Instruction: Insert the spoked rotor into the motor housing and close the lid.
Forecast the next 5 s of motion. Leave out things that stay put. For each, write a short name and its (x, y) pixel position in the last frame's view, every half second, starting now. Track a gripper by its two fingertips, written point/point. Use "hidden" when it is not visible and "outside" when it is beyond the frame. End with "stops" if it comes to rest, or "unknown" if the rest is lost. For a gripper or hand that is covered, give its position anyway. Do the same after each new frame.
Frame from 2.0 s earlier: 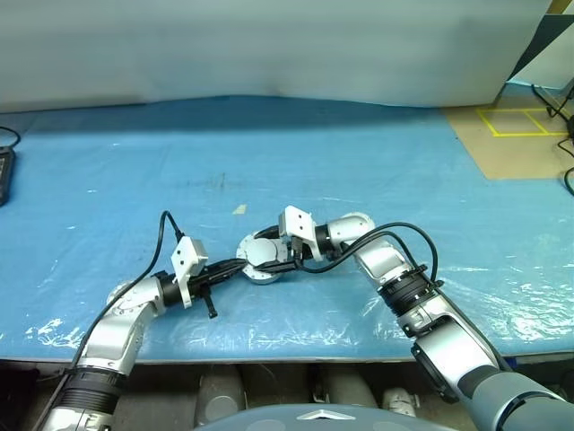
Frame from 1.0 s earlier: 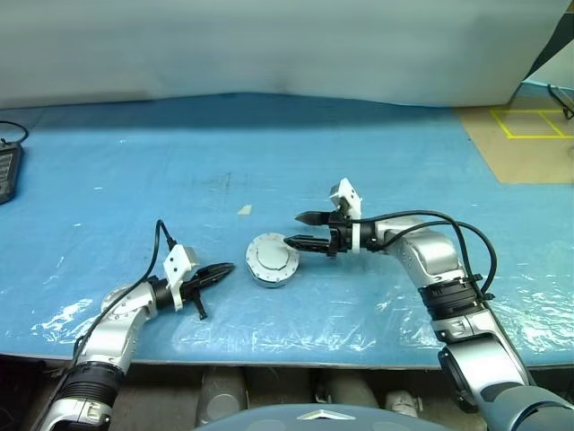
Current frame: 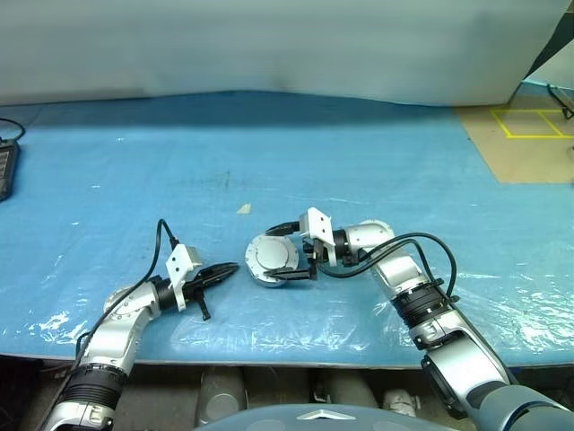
round silver lid: (271, 258) (268, 253) (265, 252) (265, 252) (264, 251) (263, 250) (263, 250) (265, 249) (267, 248) (274, 245) (276, 244)
round silver motor housing: (272, 263) (269, 259) (266, 258) (266, 257) (265, 256) (264, 255) (264, 255) (266, 254) (268, 253) (275, 250) (276, 250)
left gripper: (237, 264)/(239, 267) (239, 263)/(242, 266) (239, 263)/(241, 266) (239, 258)/(241, 261) (239, 252)/(241, 255) (239, 246)/(241, 249) (243, 250)/(245, 253) (244, 249)/(246, 252) (243, 249)/(246, 252) (235, 246)/(237, 249) (235, 245)/(236, 248)
right gripper: (264, 273)/(265, 233) (263, 268)/(262, 234) (259, 266)/(259, 233) (258, 265)/(258, 233) (257, 264)/(257, 232) (256, 263)/(257, 231) (256, 263)/(257, 231) (257, 259)/(259, 229) (257, 251)/(261, 224) (254, 249)/(258, 223) (263, 251)/(266, 223)

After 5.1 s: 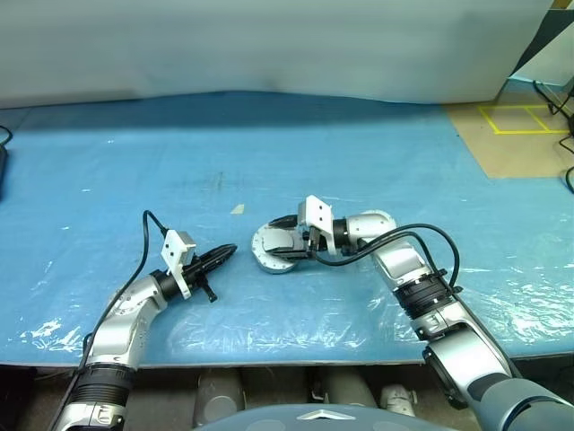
left gripper: (235, 245)/(237, 248) (235, 246)/(237, 249) (236, 247)/(238, 250) (237, 245)/(239, 248) (240, 240)/(242, 242) (249, 243)/(251, 245) (257, 244)/(258, 247) stops
right gripper: (265, 251)/(268, 224) (264, 256)/(266, 226) (262, 256)/(266, 225) (260, 254)/(265, 224) (261, 255)/(265, 224) (261, 255)/(265, 225) (261, 257)/(265, 224) (262, 257)/(267, 218) (268, 244)/(277, 211) (297, 232)/(310, 215) (294, 243)/(304, 241)

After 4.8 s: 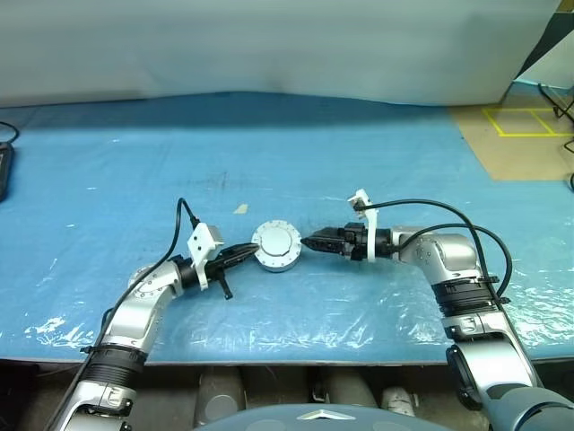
round silver lid: (276, 242) (278, 242) (275, 243) (278, 214) (281, 185) (281, 160) (264, 186) (261, 189) (260, 193) (198, 175) (176, 171)
round silver motor housing: (276, 249) (279, 249) (275, 248) (279, 219) (282, 190) (282, 166) (264, 190) (261, 193) (261, 196) (199, 179) (177, 176)
left gripper: (257, 244)/(259, 247) (257, 244)/(259, 247) (257, 245)/(259, 248) (253, 225)/(254, 229) (249, 204)/(249, 210) (244, 182)/(243, 191) (259, 184)/(256, 194) (265, 184)/(262, 194) (265, 188)/(262, 198) (201, 169)/(200, 180) (183, 161)/(183, 174)
right gripper: (300, 241)/(312, 235) (284, 246)/(292, 251) (290, 241)/(295, 247) (294, 213)/(299, 221) (299, 185)/(302, 194) (300, 162)/(303, 172) (284, 185)/(287, 194) (281, 187)/(284, 196) (288, 162)/(293, 173) (296, 166)/(302, 174) (293, 172)/(302, 177)

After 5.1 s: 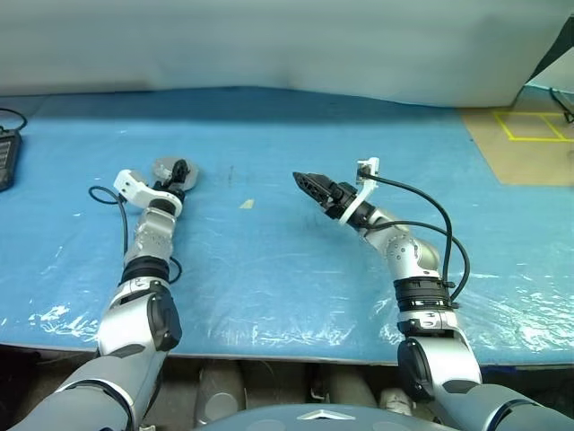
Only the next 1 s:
left gripper: (182, 160)/(182, 173) (117, 154)/(123, 165) (220, 167)/(248, 188)
right gripper: (292, 172)/(301, 177) (290, 171)/(307, 170) (329, 165)/(353, 154)

